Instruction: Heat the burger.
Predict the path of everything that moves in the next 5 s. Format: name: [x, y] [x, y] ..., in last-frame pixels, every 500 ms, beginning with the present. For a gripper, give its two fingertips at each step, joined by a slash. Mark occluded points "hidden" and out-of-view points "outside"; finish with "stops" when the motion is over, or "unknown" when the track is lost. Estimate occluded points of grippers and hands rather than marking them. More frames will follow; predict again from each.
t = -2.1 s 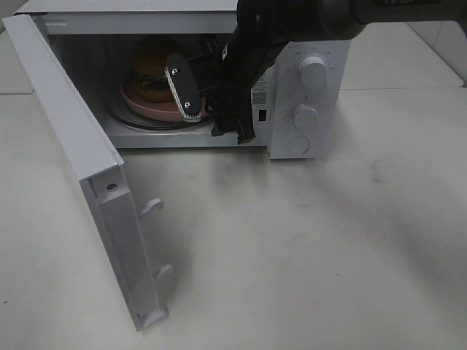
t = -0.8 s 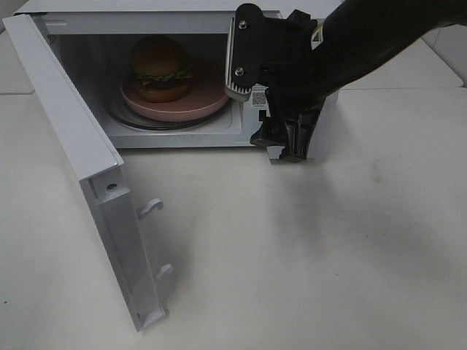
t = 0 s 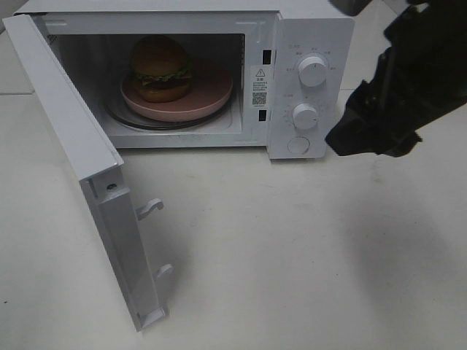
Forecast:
right gripper: [327, 141]/[356, 102] [416, 151]/[466, 124] outside outside outside outside outside outside outside outside outside

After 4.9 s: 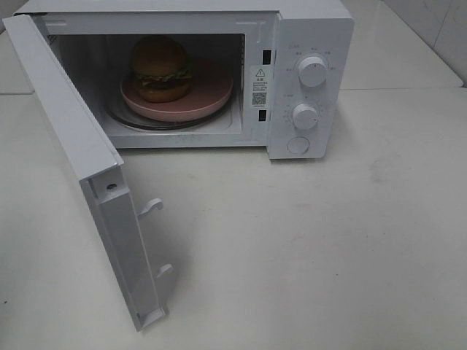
white microwave door: [82, 162] [82, 162] [82, 162] [82, 162] [99, 152] [120, 140] [142, 118] [152, 97] [153, 91] stops
left gripper: outside outside outside outside outside [40, 131]/[98, 130] [71, 115]/[128, 114] [115, 92]/[171, 89] [139, 77]/[195, 74] [157, 77]/[212, 74] [170, 83]/[226, 81]

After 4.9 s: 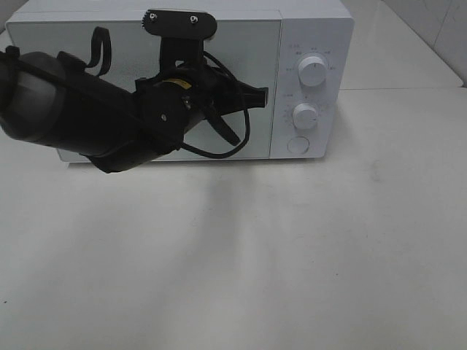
left gripper: [166, 79]/[221, 77] [187, 98]/[244, 98] [198, 166]/[255, 176] [148, 183]/[212, 185] [74, 175]/[134, 168] [12, 169]/[50, 163] outside outside outside outside outside

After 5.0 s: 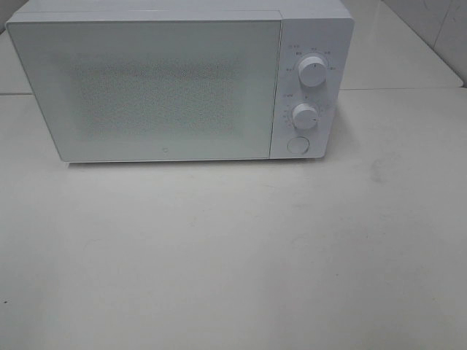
right gripper: outside outside outside outside outside outside outside [427, 67]/[463, 66] [389, 59]/[443, 58] [362, 86]/[417, 86] [336, 114]/[390, 114]

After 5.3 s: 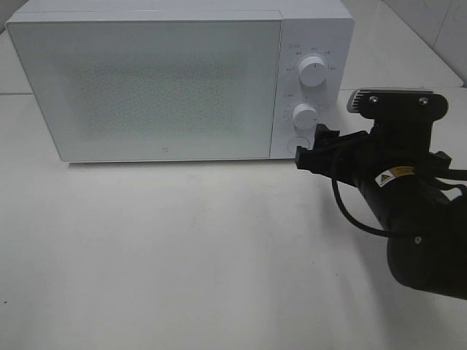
right gripper: [320, 130]/[374, 131] [302, 122]/[356, 124] [285, 115]/[339, 117] [279, 113]/[333, 114] [286, 114]/[325, 116] [293, 115]/[317, 117] [294, 111]/[317, 120] [298, 107]/[313, 125] [304, 105]/[306, 127] [307, 102]/[303, 132] [309, 99]/[301, 137]

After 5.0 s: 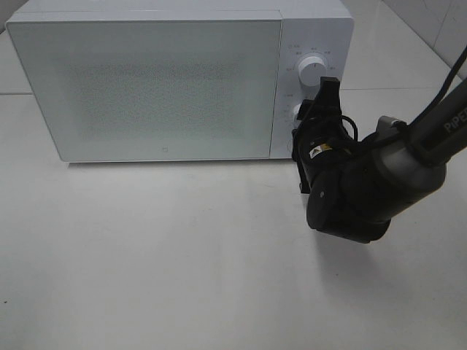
right gripper: [309, 99]/[301, 137] [309, 99]/[301, 137] [301, 97]/[295, 146] [302, 95]/[308, 145] [287, 109]/[316, 146] [286, 156]/[330, 165] [300, 187]/[349, 181] [332, 203]/[383, 191] [356, 210]/[409, 195] outside outside

